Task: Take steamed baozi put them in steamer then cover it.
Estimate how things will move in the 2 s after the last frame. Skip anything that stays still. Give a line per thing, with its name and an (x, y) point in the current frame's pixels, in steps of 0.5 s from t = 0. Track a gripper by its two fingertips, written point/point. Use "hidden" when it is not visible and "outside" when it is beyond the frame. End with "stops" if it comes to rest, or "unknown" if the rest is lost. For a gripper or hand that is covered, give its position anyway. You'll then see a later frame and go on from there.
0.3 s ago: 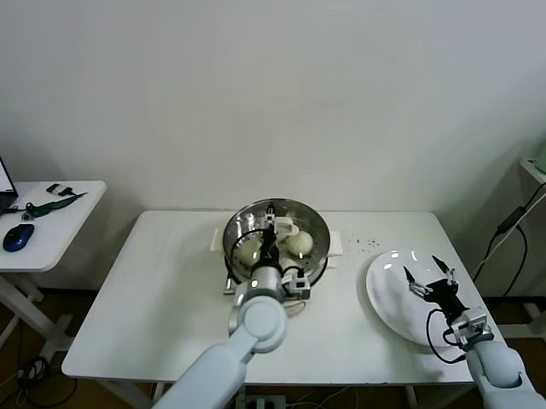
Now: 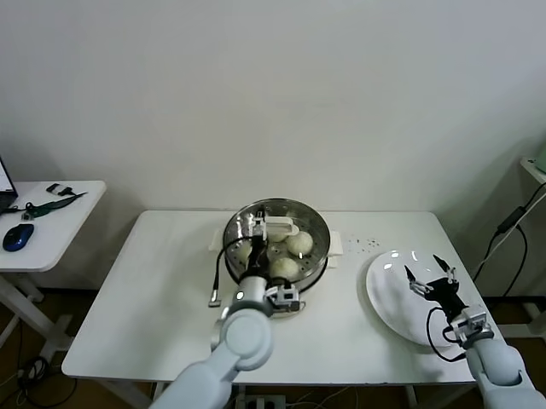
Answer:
robot's left gripper: (262, 205)/(266, 230) (218, 212)/(234, 237) (150, 247)/(186, 260) (123, 271)/(162, 271) (119, 280)/(158, 278)

